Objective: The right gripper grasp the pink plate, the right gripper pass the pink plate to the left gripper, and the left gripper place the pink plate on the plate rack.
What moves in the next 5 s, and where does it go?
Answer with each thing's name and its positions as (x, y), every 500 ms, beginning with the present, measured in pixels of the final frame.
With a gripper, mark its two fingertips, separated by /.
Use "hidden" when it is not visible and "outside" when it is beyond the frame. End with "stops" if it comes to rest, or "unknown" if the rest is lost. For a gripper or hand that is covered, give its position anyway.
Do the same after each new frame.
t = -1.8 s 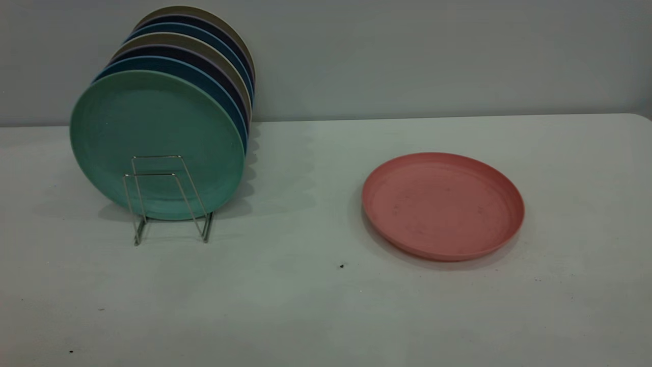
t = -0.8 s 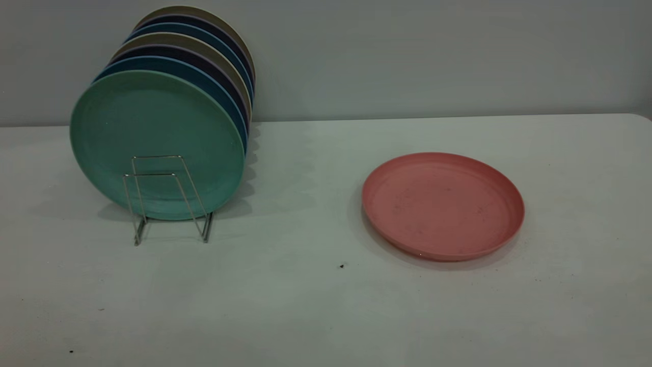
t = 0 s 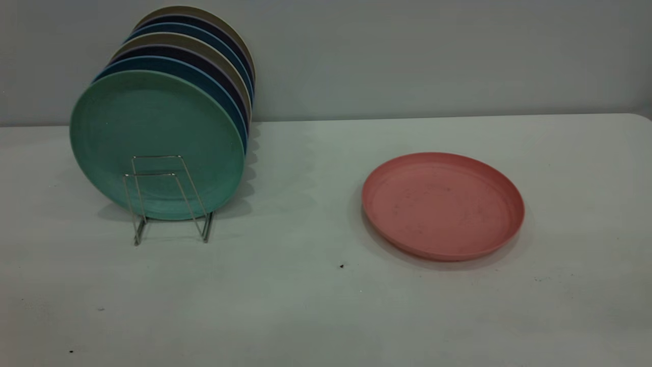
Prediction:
pink plate: (443, 206) (443, 206) (443, 206) (443, 206) (443, 206) (440, 206) (431, 213) (421, 213) (414, 210) (362, 217) (302, 233)
robot's left gripper: outside outside outside outside outside outside outside outside (91, 201)/(122, 188) (148, 205)/(175, 188) (155, 207)/(181, 188)
robot's right gripper: outside outside (548, 192)/(585, 195) (524, 192)/(554, 199) (507, 192)/(534, 198) (497, 207)/(518, 215) (500, 212)/(501, 212) (483, 204)/(484, 205) (477, 202)/(478, 202) (429, 206)/(429, 206) (374, 213)/(375, 213)

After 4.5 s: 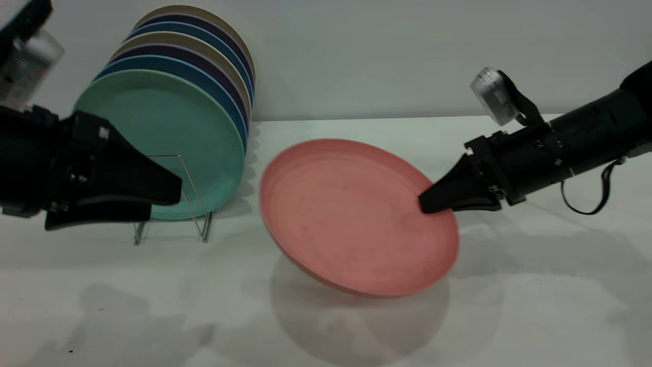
pink plate: (360, 217) (300, 232) (249, 208) (233, 209) (220, 229) (181, 195) (137, 150) (93, 106) (94, 100) (105, 105) (118, 114)
robot's left gripper: (148, 206)/(175, 190) (155, 207)/(181, 188) (158, 200)/(181, 183) (164, 187)/(170, 183) (160, 202)/(165, 198) (119, 174)/(124, 174) (6, 66)/(9, 72) (72, 35)/(70, 44) outside/(86, 7) (102, 23)/(102, 31) (121, 57)/(120, 65)
robot's right gripper: (427, 205)/(427, 205) (372, 213)/(373, 214) (335, 181)/(335, 182) (323, 170)/(326, 173) (403, 143)/(417, 169) (508, 203)/(526, 221) (529, 224)/(553, 239) stops

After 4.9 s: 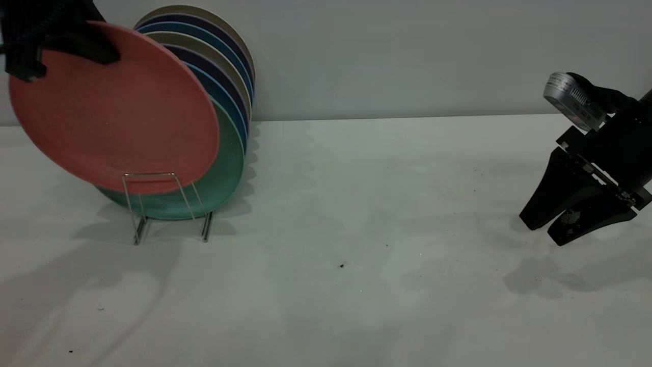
pink plate: (114, 108) (130, 133) (146, 157) stops
robot's left gripper: (116, 47)/(116, 55) (128, 79)/(127, 86) (131, 70)/(130, 102) outside outside/(21, 42) outside outside outside outside outside outside
robot's right gripper: (529, 221)/(554, 236) (529, 221)/(555, 236) (530, 222)/(556, 236) (530, 216)/(555, 231) (577, 151)/(619, 143) (633, 56)/outside outside outside outside outside outside

